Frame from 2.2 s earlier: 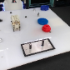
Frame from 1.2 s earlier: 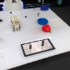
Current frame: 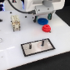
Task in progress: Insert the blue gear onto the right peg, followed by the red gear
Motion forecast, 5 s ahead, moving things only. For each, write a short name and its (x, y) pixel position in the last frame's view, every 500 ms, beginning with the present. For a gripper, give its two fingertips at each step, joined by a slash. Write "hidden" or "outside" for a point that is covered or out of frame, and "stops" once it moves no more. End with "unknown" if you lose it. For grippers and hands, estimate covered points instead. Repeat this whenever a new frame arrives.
blue gear: (43, 21) (43, 21) (43, 21) (44, 20) (46, 18) (48, 18) (50, 24) (48, 33) (45, 38) (44, 38) (44, 37)
gripper: (32, 24)/(46, 23) (32, 25)/(47, 24) (35, 25)/(44, 24) (36, 22)/(46, 21) (36, 19)/(48, 18) (38, 18)/(51, 17) (39, 25)/(54, 23) (36, 36)/(53, 34) (30, 42)/(46, 41) (30, 43)/(46, 41) (30, 40)/(46, 38)

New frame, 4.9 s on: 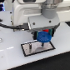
blue gear: (44, 37) (43, 39) (43, 38) (43, 39) (44, 39) (44, 40) (44, 41) (43, 45) stops
gripper: (30, 40)/(46, 38) (29, 42)/(45, 40) (29, 41)/(45, 40) (30, 43)/(45, 41) (30, 43)/(45, 41) (31, 43)/(47, 41) (30, 43)/(46, 41) (30, 50)/(45, 48) (30, 48)/(48, 45) (31, 34)/(54, 31) (34, 26)/(54, 24)

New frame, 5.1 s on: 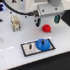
red gear: (46, 28) (46, 28) (46, 28) (47, 28) (49, 28) (51, 25) (52, 24) (52, 26) (50, 30) (49, 35) (46, 39)
gripper: (34, 26)/(54, 24) (35, 28)/(53, 27) (36, 34)/(53, 32) (38, 35)/(52, 33) (42, 34)/(50, 33) (44, 30)/(52, 30) (46, 28)/(55, 27) (45, 29)/(55, 28) (42, 33)/(53, 32) (39, 40)/(51, 39) (35, 44)/(47, 43)

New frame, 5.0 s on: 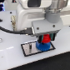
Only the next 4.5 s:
red gear: (46, 39) (43, 39) (42, 38) (42, 37) (42, 36) (42, 38) (43, 38) (44, 39) (45, 41) (45, 43)
gripper: (35, 44)/(47, 43) (32, 44)/(44, 43) (28, 46)/(40, 45) (31, 39)/(43, 38) (31, 41)/(42, 40) (31, 44)/(42, 43) (31, 44)/(43, 43) (33, 45)/(44, 43) (34, 48)/(45, 47) (34, 50)/(45, 49)

